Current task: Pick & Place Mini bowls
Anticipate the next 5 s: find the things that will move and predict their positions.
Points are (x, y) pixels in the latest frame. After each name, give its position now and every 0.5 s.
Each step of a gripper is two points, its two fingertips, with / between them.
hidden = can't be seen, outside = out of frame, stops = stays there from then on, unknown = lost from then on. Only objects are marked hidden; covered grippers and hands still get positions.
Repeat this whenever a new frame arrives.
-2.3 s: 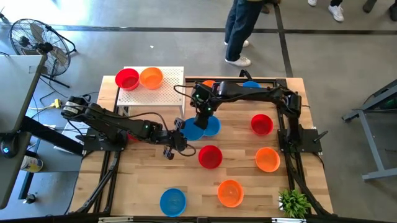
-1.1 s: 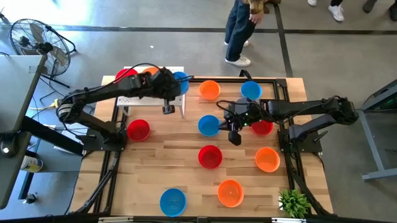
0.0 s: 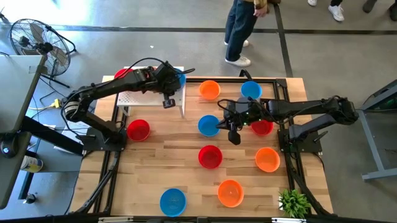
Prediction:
robot's left gripper: (176, 89)/(176, 90) (176, 85)/(176, 88) (177, 82)/(178, 85) (177, 82)/(177, 85) (182, 83)/(183, 84) (187, 108)/(187, 108) (191, 124)/(191, 124) (185, 128)/(185, 129) (185, 131)/(185, 131) (184, 132)/(184, 132) (183, 136)/(183, 136)
robot's right gripper: (216, 126)/(216, 126) (216, 126)/(216, 126) (216, 126)/(216, 126) (216, 126)/(216, 126) (214, 123)/(214, 123) (213, 125)/(213, 125) (214, 129)/(214, 126) (225, 154)/(225, 148) (223, 162)/(222, 160) (223, 165)/(220, 160) (216, 164)/(216, 164)

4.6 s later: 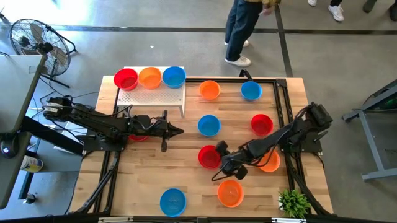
red mini bowl: (210, 157) (208, 155) (208, 155) (207, 156) (200, 155) (192, 154) (189, 154) (185, 147) (179, 128) (171, 106) (151, 83)
robot's left gripper: (184, 132)/(184, 132) (183, 138)/(183, 138) (182, 141)/(181, 143) (182, 141)/(181, 144) (182, 145)/(181, 149) (184, 150)/(180, 158) (183, 158)/(181, 161) (179, 155)/(179, 155) (177, 140)/(177, 140) (171, 120)/(171, 120) (155, 90)/(155, 90)
robot's right gripper: (222, 165)/(219, 161) (214, 165)/(214, 164) (218, 161)/(216, 159) (216, 163)/(215, 161) (208, 165)/(208, 165) (200, 163)/(200, 163) (199, 164)/(199, 164) (200, 159)/(197, 155) (210, 154)/(209, 154) (216, 148)/(216, 148) (217, 148)/(217, 148)

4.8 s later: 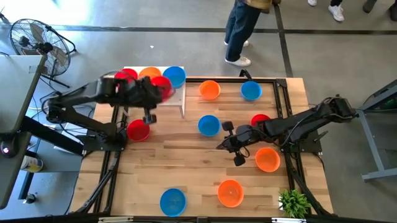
red mini bowl: (160, 89) (136, 76) (127, 75) (126, 76) stops
robot's left gripper: (162, 100)/(162, 100) (143, 81)/(143, 81) (134, 76)/(134, 76) (134, 79)/(134, 79) (135, 81)/(135, 81) (132, 80)/(134, 82) (133, 78)/(135, 79) (169, 95)/(169, 95) (181, 116)/(181, 116) (179, 118)/(179, 118) (181, 119)/(181, 119)
robot's right gripper: (217, 148)/(217, 148) (217, 148)/(217, 148) (217, 148)/(217, 148) (217, 149)/(217, 149) (217, 149)/(217, 149) (217, 149)/(217, 149) (217, 149)/(217, 149) (215, 145)/(215, 145) (220, 136)/(220, 134) (249, 150)/(250, 144) (269, 153)/(271, 147)

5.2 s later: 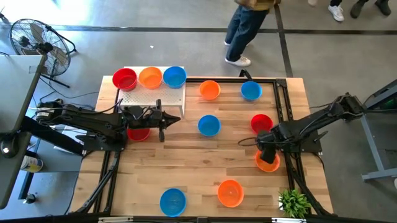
orange mini bowl: (267, 160) (258, 158) (230, 151) (207, 151) (202, 149) (199, 149) (197, 151) (194, 152) stops
robot's left gripper: (181, 119)/(181, 119) (181, 120)/(181, 120) (181, 121)/(181, 121) (181, 122)/(181, 122) (181, 122)/(181, 122) (181, 122)/(181, 122) (181, 122)/(181, 122) (181, 122)/(181, 122) (181, 124)/(181, 124) (181, 130)/(181, 130) (184, 137)/(184, 138)
robot's right gripper: (267, 152)/(270, 147) (263, 153)/(263, 153) (234, 145)/(235, 145) (211, 144)/(211, 144) (207, 141)/(207, 141) (203, 144)/(203, 144) (203, 144)/(203, 144) (201, 145)/(202, 144) (202, 144)/(202, 144) (216, 135)/(216, 135) (221, 132)/(221, 132)

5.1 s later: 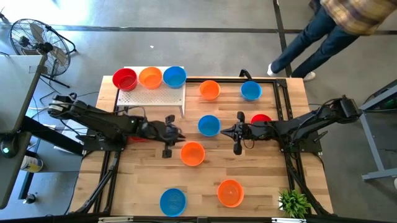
orange mini bowl: (193, 154) (193, 154) (193, 154) (192, 152) (191, 146) (184, 117) (162, 83) (151, 75) stops
robot's left gripper: (186, 139)/(185, 141) (187, 151)/(186, 157) (193, 162)/(192, 168) (191, 164)/(191, 166) (192, 158)/(192, 158) (186, 129)/(186, 129) (162, 87)/(162, 87) (156, 78)/(156, 78) stops

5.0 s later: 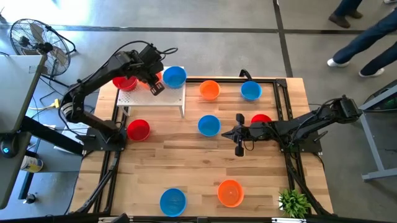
blue mini bowl: (209, 126) (209, 126) (209, 126) (209, 126) (208, 126) (208, 130) (206, 132) (200, 132) (197, 133) (194, 131) (192, 130)
robot's left gripper: (156, 80)/(157, 81) (173, 94)/(173, 94) (184, 123)/(184, 123) (187, 130)/(187, 130) (190, 131)/(190, 131) (189, 133)/(189, 133) (188, 135)/(188, 136) (190, 138)/(189, 143) (193, 142)/(192, 147) (192, 140)/(192, 143) (189, 142)/(189, 142)
robot's right gripper: (222, 135)/(222, 135) (222, 135)/(222, 134) (224, 125)/(226, 122) (225, 121)/(229, 117) (217, 123)/(220, 121) (214, 124)/(214, 124) (211, 123)/(211, 123) (206, 123)/(206, 123) (204, 124)/(204, 124) (202, 125)/(202, 125) (200, 126)/(201, 125)

